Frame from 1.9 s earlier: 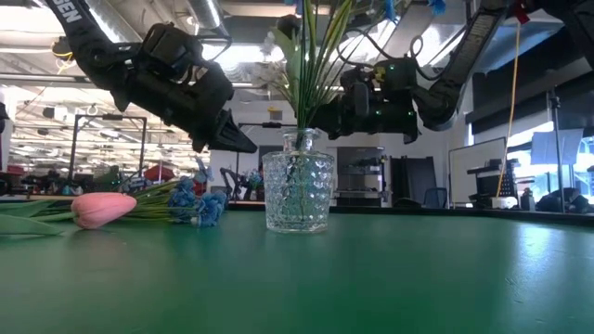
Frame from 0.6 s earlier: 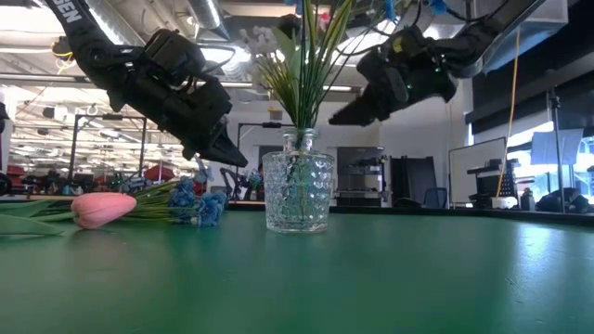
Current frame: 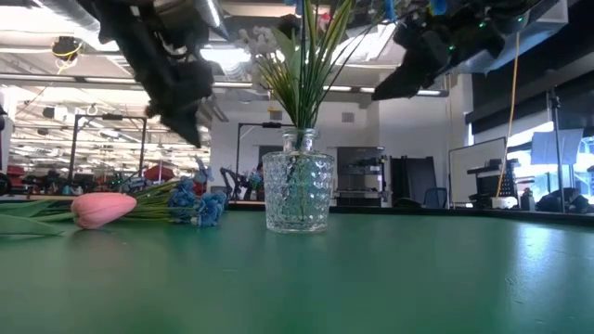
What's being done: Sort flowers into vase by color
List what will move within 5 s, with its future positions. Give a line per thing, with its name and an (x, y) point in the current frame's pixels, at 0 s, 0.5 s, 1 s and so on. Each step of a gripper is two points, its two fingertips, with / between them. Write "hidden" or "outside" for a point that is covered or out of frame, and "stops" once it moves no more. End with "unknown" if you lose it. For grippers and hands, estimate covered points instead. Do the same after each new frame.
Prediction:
dark blue tulip: hidden hidden hidden hidden (181, 181) hidden hidden hidden (291, 51) (291, 72) (283, 74)
robot's left gripper: (198, 148)/(198, 148) (165, 168)/(168, 168) (143, 206)/(150, 208) (142, 218)/(143, 218) (164, 148)/(164, 148) outside outside outside (293, 4)/(293, 4) (282, 43)/(283, 31) (243, 35)/(246, 17)
robot's right gripper: (375, 90)/(372, 97) (381, 87)/(376, 96) (382, 84)/(376, 93) (384, 83)/(377, 93) (401, 75)/(391, 86) (397, 97)/(393, 102) (397, 117)/(394, 125) (396, 119)/(394, 128) (399, 119)/(395, 129) (397, 111)/(393, 121) (397, 110)/(393, 121)

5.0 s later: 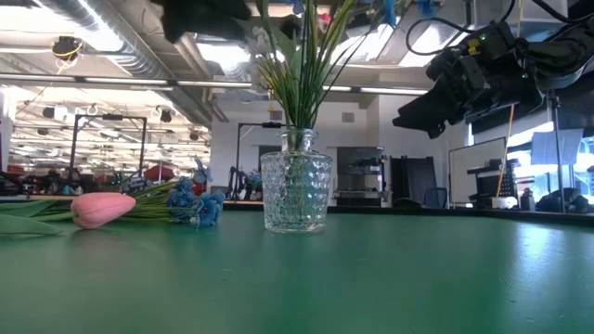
blue flower bunch: (162, 201) (162, 201) (162, 201) (162, 201) (162, 201) (164, 195) (167, 187) (176, 137) hidden hidden hidden
dark blue tulip: (283, 74) (249, 75) (215, 76) (248, 68) (254, 67) stops
robot's left gripper: (243, 35)/(246, 17) (58, 136)/(62, 132) (34, 175)/(33, 177) (138, 101)/(140, 91) (77, 69)/(80, 67) (31, 174)/(33, 178) (25, 225)/(30, 226) (96, 135)/(96, 135) outside outside outside
robot's right gripper: (397, 110)/(393, 121) (397, 110)/(392, 120) (396, 107)/(391, 117) (397, 109)/(392, 119) (399, 114)/(394, 125) (399, 108)/(393, 119) (398, 105)/(392, 116) (398, 104)/(392, 116) (403, 79)/(394, 93) outside outside

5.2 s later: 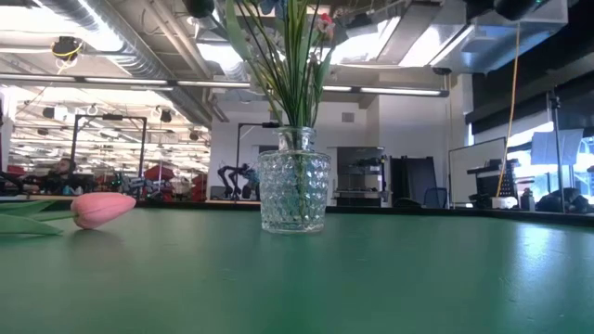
blue flower bunch: hidden hidden hidden hidden hidden hidden hidden (418, 37) (386, 40) (346, 48) (314, 58)
dark blue tulip: (254, 67) (254, 67) (254, 67) (254, 67) (254, 67) (254, 67) (254, 67) (254, 67) (254, 67) (260, 67) (269, 67)
robot's left gripper: outside outside outside outside outside outside outside outside (172, 42)/(173, 40) (163, 78)/(163, 78) (165, 75)/(165, 75)
robot's right gripper: outside outside outside outside outside outside outside outside (390, 20)/(389, 21) (331, 35)/(330, 36) (316, 70)/(316, 70)

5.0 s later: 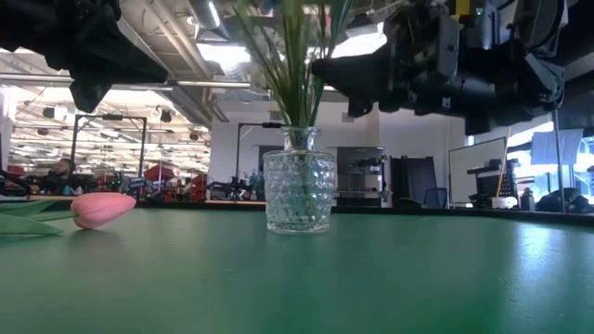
blue flower bunch: (314, 58) (314, 82) stops
pink tulip: (63, 214) (63, 214) (63, 214) (63, 214) (63, 214) (63, 214) (67, 212) (84, 162) hidden hidden hidden
dark blue tulip: (269, 67) (288, 74) stops
robot's left gripper: (165, 75)/(165, 75) (165, 75)/(165, 75) (164, 61)/(163, 59) (161, 20)/(157, 6) (114, 71)/(111, 57) outside outside outside outside outside outside
robot's right gripper: (316, 70)/(316, 70) (318, 111)/(312, 116) (332, 107)/(320, 117) (368, 64)/(352, 78) (405, 35)/(395, 47) (410, 38)/(400, 49) (411, 41)/(401, 53) (409, 39)/(400, 50) (409, 26)/(401, 38) outside outside

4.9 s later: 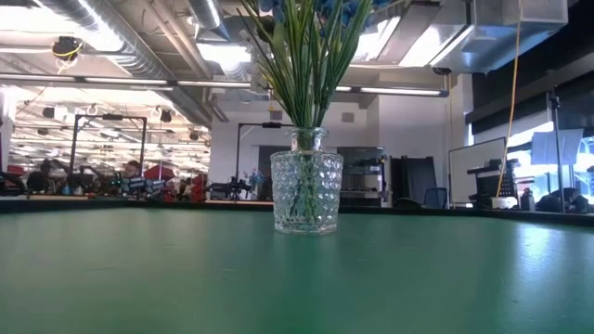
pink tulip: hidden hidden hidden hidden hidden (384, 23) (389, 38) (373, 51) (346, 61) (332, 71) (332, 71)
robot's left gripper: outside outside outside outside outside outside (231, 5)/outside (225, 81)/(229, 73) (227, 84)/(231, 76) (226, 85)/(230, 77) (239, 130)/(244, 123)
robot's right gripper: outside outside outside outside outside outside (397, 2)/(397, 2) (378, 36)/(378, 36) (345, 54)/(345, 54) (329, 64)/(329, 64) (328, 66)/(328, 66)

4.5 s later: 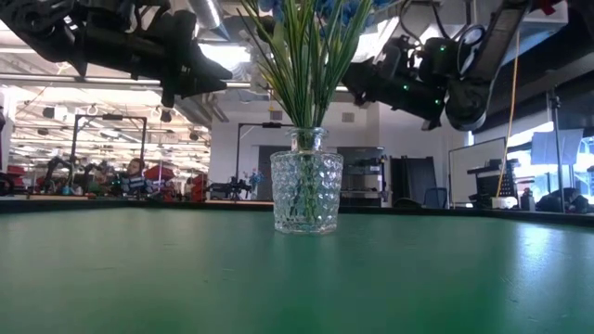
pink tulip: (332, 71) (332, 71) (332, 71) (332, 71) (332, 71) (332, 74) (330, 83) (329, 98) (332, 101) (334, 102) hidden
white flower bunch: (288, 91) (288, 91) (288, 91) (289, 91) (297, 91) (318, 91) (321, 91) (323, 91) (325, 91) (325, 91) (297, 93)
robot's left gripper: (226, 85)/(230, 77) (239, 130)/(244, 123) (277, 152)/(285, 144) (290, 147)/(299, 139) (294, 148)/(303, 141) (320, 157)/(329, 150) (321, 156)/(327, 151) (321, 155)/(326, 152) (319, 156)/(325, 152) (318, 157)/(325, 152) (305, 153)/(311, 149)
robot's right gripper: (329, 64)/(329, 64) (328, 66)/(328, 66) (328, 66)/(328, 66) (328, 66)/(328, 66) (328, 66)/(328, 66) (327, 71)/(327, 71) (322, 85)/(322, 85) (319, 110)/(319, 110) (327, 109)/(327, 109) (347, 123)/(347, 123) (362, 134)/(362, 134)

